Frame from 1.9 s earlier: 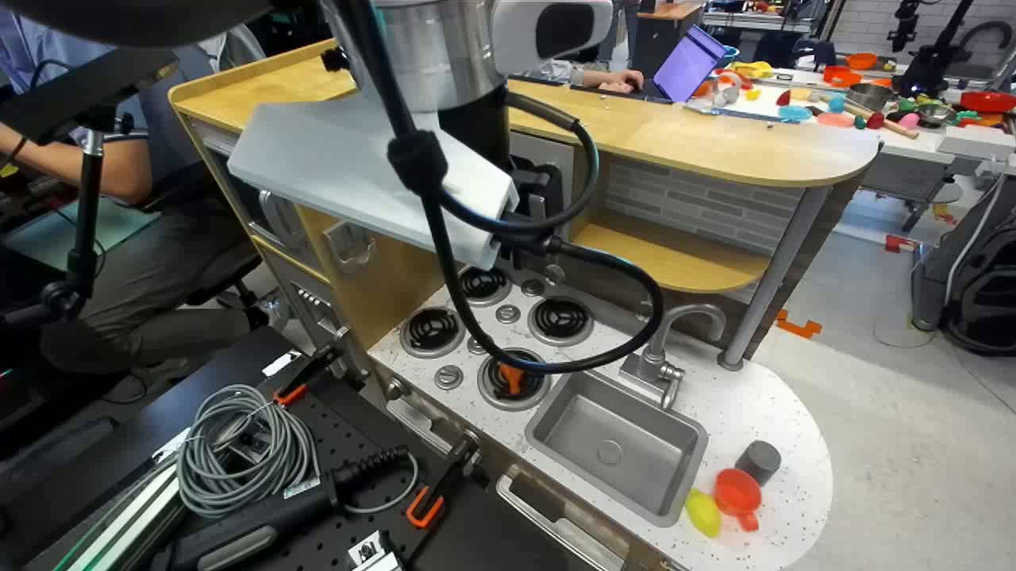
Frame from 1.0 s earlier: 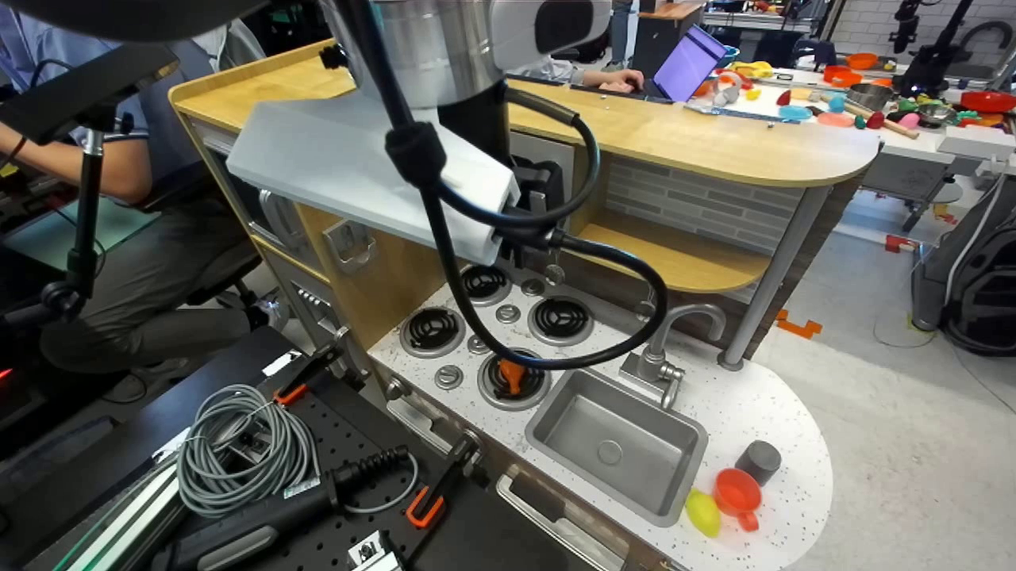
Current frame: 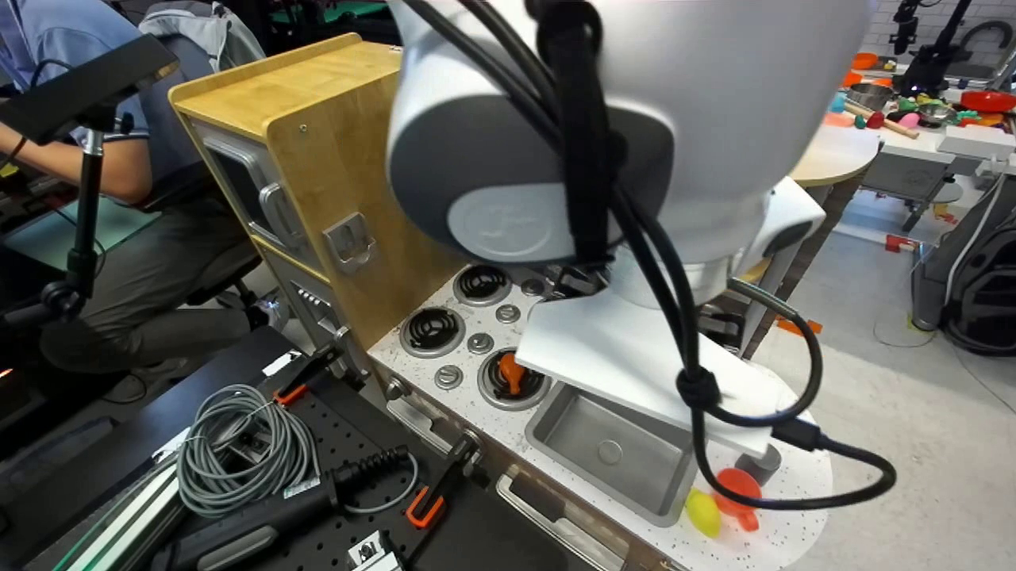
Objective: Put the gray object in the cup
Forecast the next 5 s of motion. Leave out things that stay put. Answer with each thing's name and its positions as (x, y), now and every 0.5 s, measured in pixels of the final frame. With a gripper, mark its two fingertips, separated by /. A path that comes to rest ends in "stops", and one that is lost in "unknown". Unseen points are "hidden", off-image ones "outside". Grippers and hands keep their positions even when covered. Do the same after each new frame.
gray cylinder: (757, 463) hidden (757, 463) (757, 463) (757, 463) (757, 463) (757, 463) (757, 463) (770, 463) (803, 444) (766, 469)
gripper: (671, 370)/(583, 342) (778, 460)/(687, 417) (862, 533)/(767, 472) (852, 509)/(769, 452) (829, 504)/(756, 454) (810, 489)/(742, 445) (806, 483)/(740, 442) (796, 480)/(743, 450) (787, 470)/(758, 455) (821, 448)/(791, 435) (793, 471)/(763, 456)

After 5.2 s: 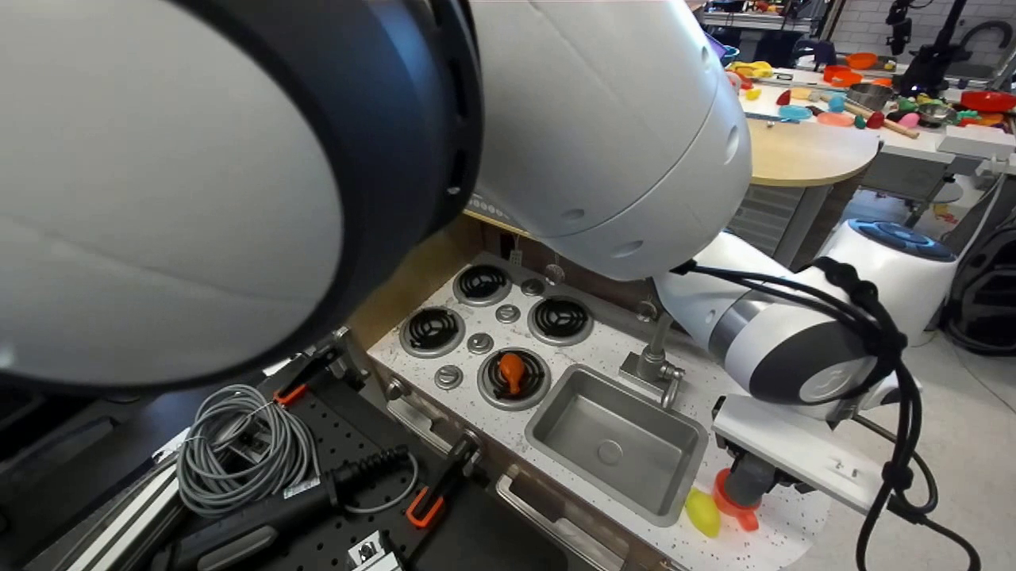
gray cylinder: (749, 481) (721, 482) (729, 480) (741, 480) (747, 477) (748, 478) (742, 487) stops
gripper: (768, 486)/(740, 470) (736, 490)/(710, 474) (743, 489)/(716, 473) (759, 488)/(730, 471) (770, 481)/(741, 464) (762, 485)/(733, 468) (795, 478)/(731, 444) (828, 457)/(742, 414) (775, 455)/(687, 410) (768, 457)/(680, 412) (768, 457)/(680, 412)

